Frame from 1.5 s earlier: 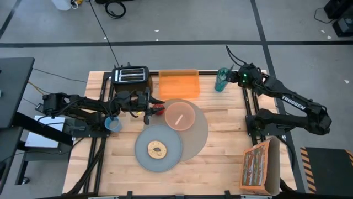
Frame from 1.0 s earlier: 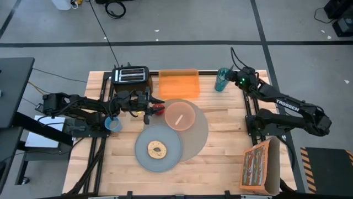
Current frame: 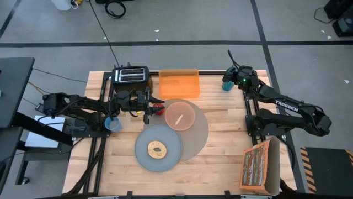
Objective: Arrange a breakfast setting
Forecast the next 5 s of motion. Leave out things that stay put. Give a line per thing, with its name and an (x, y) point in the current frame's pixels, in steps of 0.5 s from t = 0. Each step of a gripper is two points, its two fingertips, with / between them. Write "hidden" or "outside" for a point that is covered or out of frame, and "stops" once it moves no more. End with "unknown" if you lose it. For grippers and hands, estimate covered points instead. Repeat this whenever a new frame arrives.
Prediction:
metal spoon: (229, 78) (231, 75) (233, 71) (224, 96) (216, 119) (210, 126) (205, 128) (203, 129) (200, 126) stops
robot's left gripper: (165, 102)/(165, 107) (165, 102)/(165, 107) (164, 100)/(164, 105) (164, 99)/(164, 105) (166, 117)/(165, 122) (158, 135)/(156, 141) (154, 145)/(151, 150) (154, 145)/(151, 150) (154, 144)/(151, 150) (152, 143)/(149, 149) (142, 136)/(140, 141)
robot's right gripper: (231, 71)/(232, 71) (232, 64)/(232, 64) (242, 53)/(243, 53) (222, 75)/(222, 75) (211, 107)/(212, 107) (205, 111)/(206, 112) (203, 113)/(203, 114) (202, 112)/(203, 113) (199, 112)/(203, 113) (195, 108)/(200, 108) (196, 98)/(201, 96)

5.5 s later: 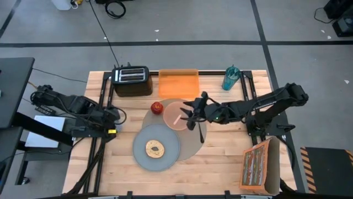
small blue cup: (113, 124) (113, 124) hidden hidden hidden (113, 124) hidden hidden hidden (189, 93) (191, 97)
robot's left gripper: (116, 128)/(117, 133) (111, 122)/(116, 130) (115, 124)/(120, 131) (117, 124)/(121, 127) (119, 126)/(121, 127) (120, 127)/(120, 127) (132, 123)/(132, 123) (159, 106)/(159, 106) (181, 91)/(181, 92) (185, 95)/(185, 95) (187, 100)/(187, 100)
robot's right gripper: (181, 108)/(183, 103) (179, 111)/(182, 101) (180, 112)/(182, 102) (182, 117)/(183, 106) (183, 123)/(184, 113) (190, 123)/(190, 113) (194, 119)/(195, 109) (201, 114)/(203, 105) (210, 124)/(211, 115) stops

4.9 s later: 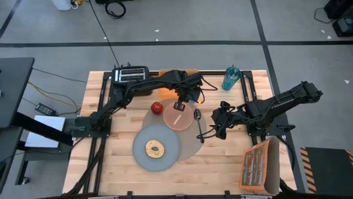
robot's left gripper: (188, 99)/(188, 99) (186, 103)/(186, 103) (186, 100)/(186, 100) (185, 101)/(185, 102) (184, 103)/(184, 103) (185, 101)/(184, 103) (184, 99)/(182, 103) (185, 98)/(183, 102) (171, 130)/(170, 133) (181, 147)/(181, 149) (191, 145)/(192, 150)
robot's right gripper: (210, 126)/(211, 117) (210, 127)/(212, 118) (210, 126)/(211, 117) (211, 130)/(212, 121) (211, 131)/(212, 122) (211, 131)/(212, 122) (211, 129)/(211, 120) (202, 125)/(201, 114) (201, 126)/(197, 115) (230, 147)/(222, 136) (261, 166)/(246, 158)

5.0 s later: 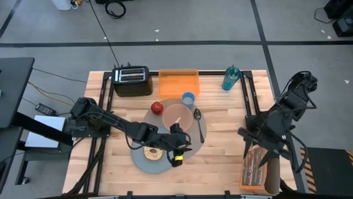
orange cereal bag: (260, 166) (260, 166) (260, 166) (249, 165) (224, 146) (217, 137) (216, 136) (216, 136) (215, 130) (207, 113) (198, 99)
robot's left gripper: (191, 145)/(192, 150) (194, 145)/(194, 151) (194, 144)/(195, 150) (193, 144)/(194, 150) (187, 137)/(187, 143) (187, 135)/(189, 147) (194, 133)/(196, 144) (203, 131)/(204, 140) (205, 134)/(205, 134) (188, 117)/(188, 118) (178, 108)/(178, 109)
robot's right gripper: (261, 168)/(245, 159) (272, 160)/(258, 154) (268, 165)/(257, 162) (255, 163)/(255, 163) (229, 140)/(229, 140) (220, 129)/(220, 128) (219, 125)/(219, 125) (218, 125)/(218, 124) (233, 118)/(230, 112) (244, 105)/(243, 99) (225, 122)/(223, 114)

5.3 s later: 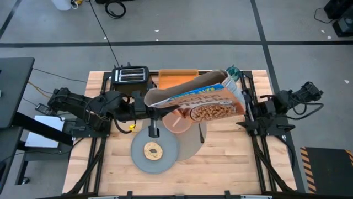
orange cereal bag: (199, 98) (202, 100) (206, 101) (215, 105) (216, 103) (214, 102) (212, 102) (209, 108) (206, 111) (198, 115) (194, 115)
robot's left gripper: (179, 105)/(179, 105) (187, 106)/(187, 106) (186, 110)/(186, 110) (198, 109)/(198, 110) (197, 108)/(197, 108) (198, 110)/(198, 117) (171, 114)/(172, 124) (159, 113)/(162, 120) (148, 112)/(151, 119) (144, 107)/(147, 114) (143, 106)/(146, 113)
robot's right gripper: (236, 122)/(231, 106) (234, 114)/(232, 96) (237, 110)/(235, 92) (249, 116)/(243, 97) (246, 113)/(242, 99) (242, 112)/(240, 101) (239, 107)/(238, 98) (234, 115)/(232, 106) (225, 116)/(224, 107) (215, 118)/(213, 109) (212, 117)/(208, 109)

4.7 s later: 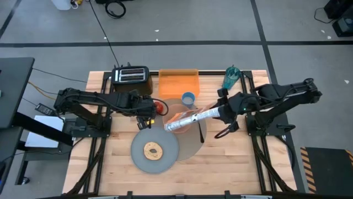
orange cereal bag: (195, 116) (194, 114) (194, 112) (196, 115) (196, 118) (199, 117) (202, 115) (201, 115) (201, 114) (206, 112) (211, 109)
robot's left gripper: (144, 106)/(146, 113) (144, 106)/(146, 113) (144, 106)/(146, 113) (144, 106)/(146, 113) (144, 106)/(147, 113) (144, 106)/(147, 113) (145, 106)/(148, 113) (145, 105)/(148, 112) (146, 105)/(149, 113) (152, 110)/(154, 119) (158, 121)/(159, 130)
robot's right gripper: (213, 118)/(210, 109) (210, 118)/(206, 110) (209, 115)/(205, 108) (214, 119)/(210, 112) (210, 120)/(206, 113) (217, 124)/(212, 116) (219, 119)/(214, 111) (217, 116)/(213, 108) (218, 120)/(214, 111) (229, 112)/(228, 103) (233, 111)/(232, 103)

